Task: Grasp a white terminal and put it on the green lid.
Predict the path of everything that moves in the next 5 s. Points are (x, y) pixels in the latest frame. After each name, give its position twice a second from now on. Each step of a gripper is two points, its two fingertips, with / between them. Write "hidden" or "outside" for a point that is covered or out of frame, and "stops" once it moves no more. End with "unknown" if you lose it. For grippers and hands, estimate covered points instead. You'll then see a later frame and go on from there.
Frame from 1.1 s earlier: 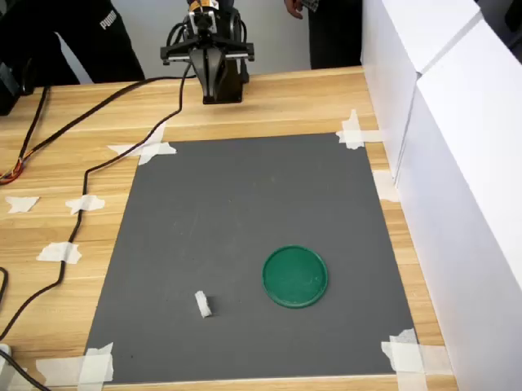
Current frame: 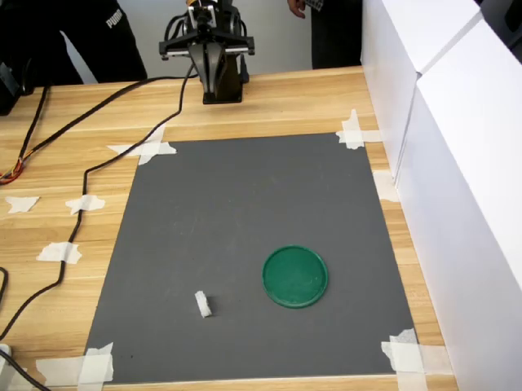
gripper: (212, 98)/(212, 98) (207, 90)/(207, 90) (207, 102)/(207, 102) (204, 147)/(173, 157) (191, 168)/(128, 191) (200, 218)/(142, 248) (215, 258)/(158, 290) (222, 278)/(170, 309) (225, 287)/(176, 317) (221, 291)/(183, 316) (205, 301)/(198, 306)

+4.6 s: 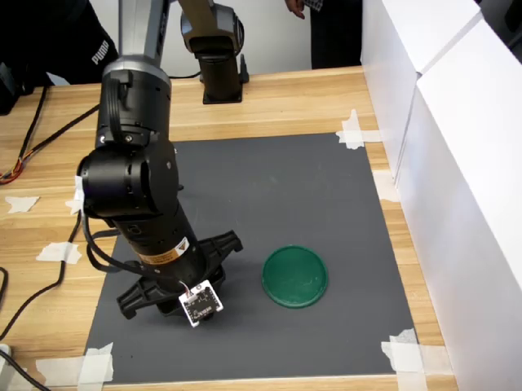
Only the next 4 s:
white terminal: hidden hidden (272, 253) (290, 257) (293, 267) (290, 264) stops
gripper: (216, 294)/(188, 313) (204, 299)/(196, 304) (264, 253)/(257, 259) (288, 252)/(282, 257) (292, 262)/(286, 268) (300, 251)/(278, 274) (308, 227)/(276, 249) (254, 147)/(254, 147) (170, 67)/(170, 67)

